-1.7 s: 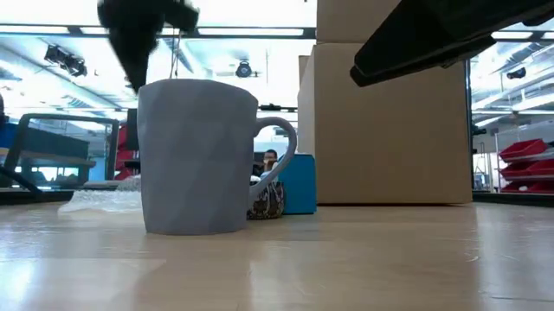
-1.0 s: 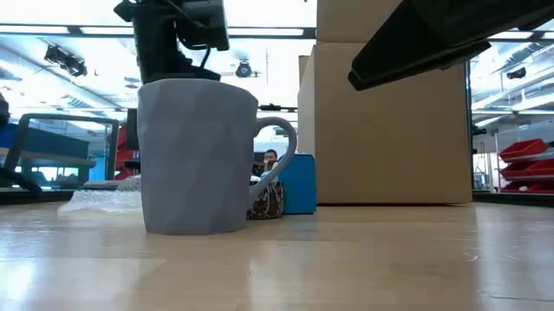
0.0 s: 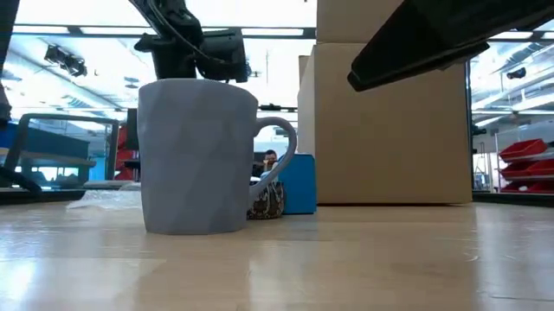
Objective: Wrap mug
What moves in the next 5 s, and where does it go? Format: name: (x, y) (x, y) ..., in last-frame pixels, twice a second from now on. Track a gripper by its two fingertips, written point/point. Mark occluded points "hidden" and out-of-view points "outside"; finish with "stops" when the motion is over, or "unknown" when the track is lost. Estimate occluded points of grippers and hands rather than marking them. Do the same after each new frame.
bubble wrap sheet: (171, 194) (200, 162) (229, 131) (281, 99) (312, 99) (368, 138) (372, 147) (364, 157) (353, 176) (366, 177) (386, 173)
left gripper: (190, 186)/(194, 184) (236, 94)/(240, 92) (282, 2)/(286, 0) outside outside outside outside (279, 33)/(272, 26) (198, 117)/(208, 116) (175, 143)/(186, 143) (166, 155)/(174, 155)
right gripper: (355, 72)/(352, 86) (368, 64)/(368, 76) (382, 55)/(383, 66) outside outside outside outside (483, 130)/(474, 120) (453, 154)/(442, 150) (486, 166)/(479, 162) (535, 174)/(532, 170)

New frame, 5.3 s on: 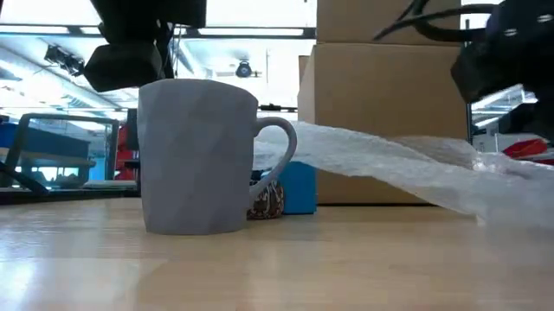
gray faceted mug: (203, 156) (203, 156) (203, 156) (203, 156) (203, 156) (203, 156) (203, 156) (203, 156) (203, 156) (203, 156) (214, 160)
bubble wrap sheet: (394, 171) (391, 167) (387, 162) (379, 155) (377, 155) (382, 165) (390, 179) (390, 180) (390, 180) (390, 181) (390, 175)
left gripper: (163, 160)/(170, 160) (165, 159)/(171, 159) (167, 158)/(173, 158) (170, 157)/(176, 157) (171, 157)/(177, 157) (173, 156)/(183, 156) (142, 112)/(162, 111) (115, 55)/(137, 53) (169, 71)/(182, 72) (178, 88)/(203, 99) (209, 125)/(216, 124)
right gripper: outside outside (514, 143)/(499, 138) (508, 153)/(498, 150) (550, 172)/(544, 168) (526, 168)/(517, 164) (480, 146)/(471, 141) (445, 127)/(438, 122) (433, 117)/(426, 112) (422, 108)/(415, 102) (387, 88)/(381, 80)

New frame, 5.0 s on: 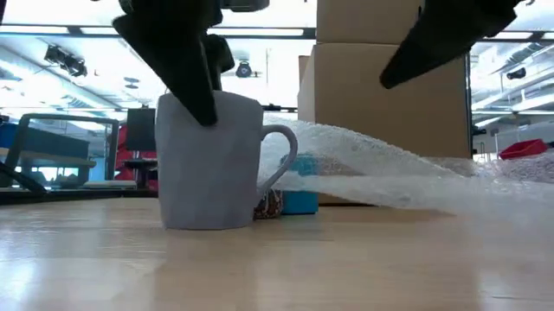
gray faceted mug: (214, 160) (222, 143) (252, 111) (280, 93) (302, 93) (324, 96) (369, 114) (410, 142) (393, 146) (402, 145) (419, 154)
bubble wrap sheet: (390, 175) (390, 183) (386, 187) (385, 188) (381, 188) (375, 188) (371, 192) (361, 199) (351, 202) (348, 203) (346, 205)
left gripper: (209, 125)/(216, 124) (205, 106)/(213, 105) (232, 72)/(238, 70) (264, 49)/(268, 47) (255, 52)/(260, 50) (236, 61)/(242, 59) (247, 94)/(254, 91) (246, 157)/(255, 152) (209, 184)/(219, 180) (226, 181)/(235, 176) (257, 152)/(265, 147)
right gripper: (387, 88)/(381, 80) (352, 62)/(350, 76) (336, 67)/(336, 92) (334, 66)/(334, 88) (347, 66)/(348, 84) (364, 66)/(365, 82) (402, 82)/(404, 93) (444, 121)/(447, 125) (438, 138)/(441, 141) (445, 133)/(449, 137) (466, 157)/(473, 161)

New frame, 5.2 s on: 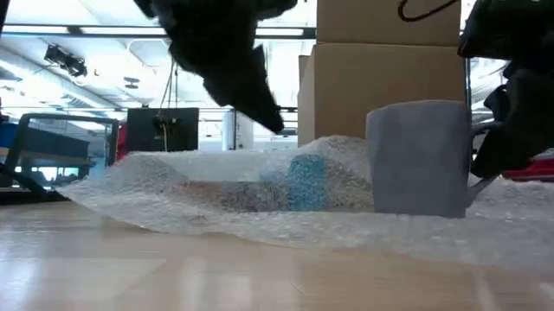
gray faceted mug: (425, 159) (425, 159) (425, 159) (422, 159) (406, 157) (390, 156) (375, 154) (360, 151) (354, 150) stops
bubble wrap sheet: (346, 206) (346, 206) (346, 206) (343, 207) (328, 213) (313, 219) (301, 226) (290, 234) (286, 237) stops
left gripper: (276, 133)/(283, 129) (282, 114)/(292, 109) outside (314, 129)/(324, 122) (258, 176)/(273, 170) (202, 223)/(223, 218) (153, 250)/(179, 243) (107, 264)/(141, 251) (116, 263)/(147, 246) (125, 258)/(160, 242) (110, 257)/(151, 244)
right gripper: (474, 172)/(483, 175) (486, 148)/(479, 141) outside outside outside outside outside outside outside outside outside

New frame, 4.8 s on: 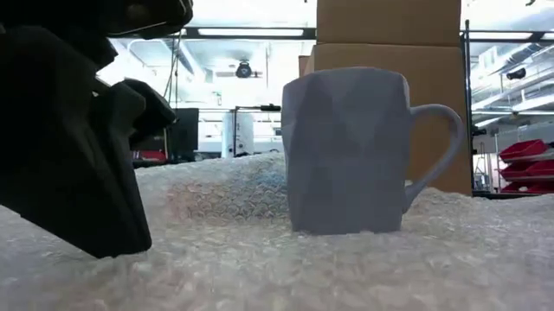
bubble wrap sheet: (286, 237) (286, 237) (292, 233) (305, 226) (306, 227) (307, 226) (313, 221) (316, 211) (314, 203) (302, 196) (293, 181)
left gripper: (104, 258)/(149, 248) (119, 256)/(154, 238) outside outside outside outside outside outside outside outside outside

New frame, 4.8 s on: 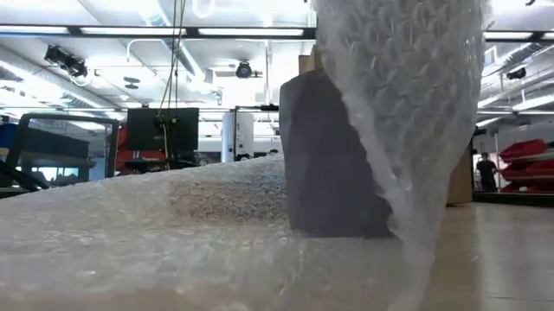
gray faceted mug: (352, 150) (351, 150) (347, 149) (337, 143) (332, 137) (332, 136) (332, 136) (332, 133) (353, 119) (362, 114) (362, 114)
bubble wrap sheet: (294, 186) (290, 173) (283, 166) (271, 154) (272, 148) (273, 147) (273, 143) (273, 143) (276, 151) (277, 154) (277, 155)

